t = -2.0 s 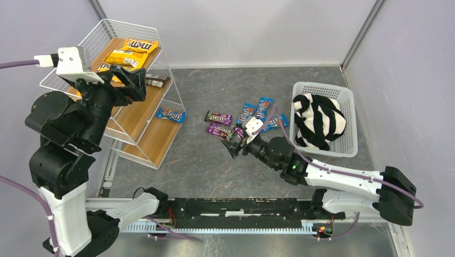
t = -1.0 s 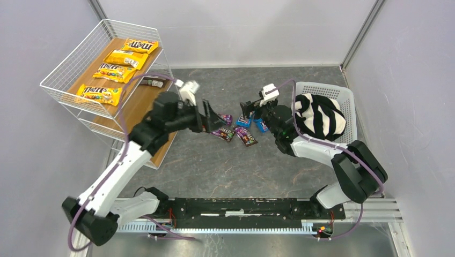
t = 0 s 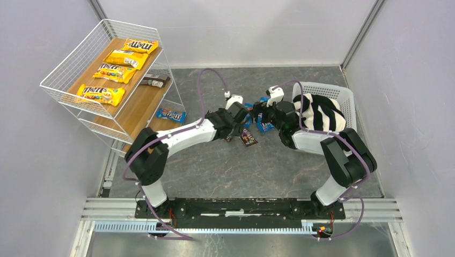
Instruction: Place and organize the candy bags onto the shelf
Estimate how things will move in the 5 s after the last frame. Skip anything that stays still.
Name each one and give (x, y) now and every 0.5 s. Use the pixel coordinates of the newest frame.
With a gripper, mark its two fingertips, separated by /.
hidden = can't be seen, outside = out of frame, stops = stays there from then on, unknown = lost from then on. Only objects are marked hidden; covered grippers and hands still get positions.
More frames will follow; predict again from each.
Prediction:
purple-brown M&M's bag: (221, 131) hidden (221, 131) (220, 131) hidden hidden hidden hidden (144, 101) (144, 100) (146, 96)
robot's left gripper: (225, 128)/(238, 130) (229, 133)/(237, 137) (227, 134)/(233, 137) (228, 138)/(229, 138) (216, 130)/(216, 130) (191, 103)/(191, 103) (162, 95)/(162, 95) (144, 97)/(144, 97) (148, 103)/(148, 103) (155, 104)/(155, 104) (154, 99)/(154, 99)
robot's right gripper: (250, 110)/(266, 106) (256, 109)/(273, 106) (259, 110)/(276, 106) (259, 110)/(276, 106) (256, 111)/(273, 107) (255, 110)/(272, 106) (254, 110)/(270, 106) (253, 110)/(269, 107) stops

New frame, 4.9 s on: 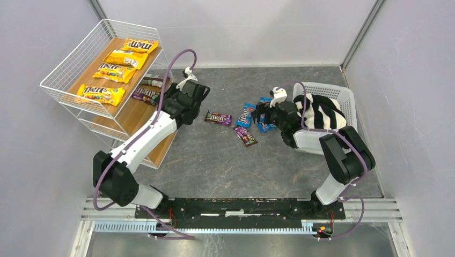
robot's left gripper: (155, 100)/(155, 100) (152, 97)/(152, 97) (146, 94)/(155, 98) (173, 96)/(186, 103) (217, 124)/(231, 133) (244, 145)/(253, 155) (253, 141)/(258, 152) (249, 140)/(251, 147) (250, 143)/(250, 143) (244, 131)/(244, 131) (203, 120)/(203, 120)
robot's right gripper: (252, 112)/(268, 109) (251, 113)/(267, 109) (251, 113)/(267, 109) (251, 112)/(267, 108) (252, 112)/(268, 108) (269, 92)/(288, 87) (290, 101)/(311, 100) (292, 103)/(312, 103) (293, 104)/(313, 105) (293, 105)/(313, 106) (290, 105)/(309, 106)

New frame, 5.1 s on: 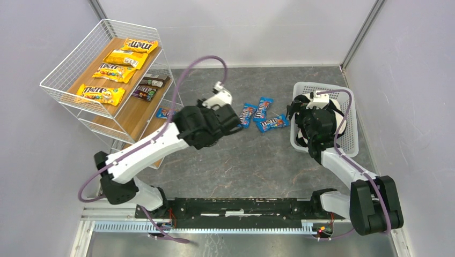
robot's left gripper: (189, 114)/(189, 114) (156, 103)/(156, 103) (138, 100)/(138, 100) (142, 111)/(142, 111) (148, 117)/(148, 117) (148, 109)/(148, 109) (145, 107)/(145, 107) (142, 105)/(150, 110) (166, 106)/(179, 117) (215, 109)/(229, 120) (224, 113)/(239, 122)
robot's right gripper: (289, 105)/(308, 106) (286, 107)/(304, 107) (283, 107)/(302, 108) (283, 108)/(301, 108) (282, 108)/(300, 108) (280, 109)/(298, 109) stops

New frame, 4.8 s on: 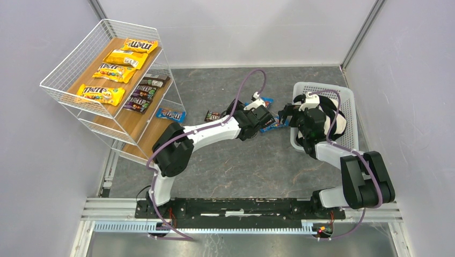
purple-brown M&M's bag: (218, 118) (218, 118) (218, 118) (218, 118) hidden hidden (218, 130) (217, 130) (215, 129) hidden hidden
robot's left gripper: (222, 114)/(237, 124) (222, 115)/(233, 120) (225, 115)/(235, 120) (224, 116)/(231, 120) (227, 119)/(227, 119) (224, 114)/(224, 114) (229, 134)/(233, 138) (223, 132)/(230, 139) (224, 135)/(224, 135) (221, 127)/(221, 127) (197, 114)/(197, 114)

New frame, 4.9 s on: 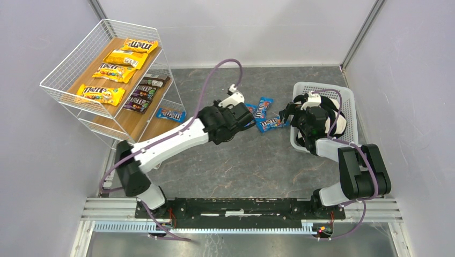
purple-brown M&M's bag: hidden hidden hidden hidden (230, 150) (229, 150) (228, 149) (227, 149) (227, 149) (217, 148) (167, 129)
blue M&M's bag: (273, 124) (267, 124) (256, 124) stops
white plastic basket: (324, 119) (311, 117) (299, 116) (304, 115) (310, 115) stops
black-and-white striped cloth: (318, 121) (306, 119) (293, 118) (298, 117) (304, 117) stops
robot's left gripper: (203, 115)/(203, 115) (189, 114)/(189, 114) (217, 139)/(217, 139) (234, 149)/(234, 149) (237, 145)/(244, 150) (216, 120)/(227, 130) (198, 119)/(211, 130) (196, 120)/(210, 131) (194, 119)/(207, 130) (161, 97)/(176, 108) (148, 97)/(161, 110)
robot's right gripper: (280, 112)/(296, 113) (266, 112)/(281, 110) (263, 112)/(280, 109) (280, 109)/(298, 109) (280, 108)/(298, 106) (239, 156)/(251, 152) (237, 156)/(246, 159) (232, 154)/(238, 157) (235, 154)/(235, 154) (218, 147)/(218, 147) (166, 127)/(166, 127)

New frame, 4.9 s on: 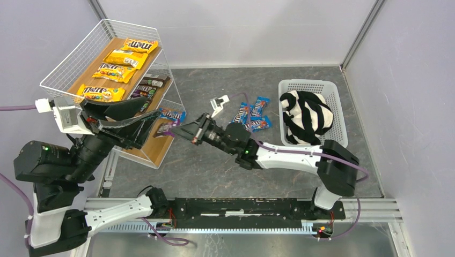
purple-brown M&M's bag: (167, 129) hidden hidden (128, 117) (129, 116) hidden hidden (126, 119) stops
white plastic basket: (312, 114) (312, 114) (312, 114) (312, 114) (312, 114) (312, 114) (312, 114) (319, 114) (334, 114) stops
black-and-white striped cloth: (306, 116) (306, 116) (306, 116) (306, 116) (306, 116) (306, 116) (306, 116) (313, 116) (327, 116) stops
robot's left gripper: (149, 97)/(162, 109) (144, 99)/(156, 112) (134, 102)/(146, 114) (125, 107)/(137, 120) (127, 109)/(139, 122) (139, 109)/(152, 123) (189, 107)/(204, 118) (229, 115)/(243, 124) (232, 131)/(246, 139) (225, 129)/(240, 136) (226, 131)/(241, 138)
robot's right gripper: (171, 128)/(171, 128) (142, 122)/(142, 122) (130, 124)/(130, 124) (131, 122)/(131, 122) (127, 120)/(132, 121) (142, 131)/(151, 132) (222, 123)/(238, 120) (258, 106)/(276, 105) (268, 115)/(285, 113) (259, 119)/(272, 117) (252, 125)/(260, 125)

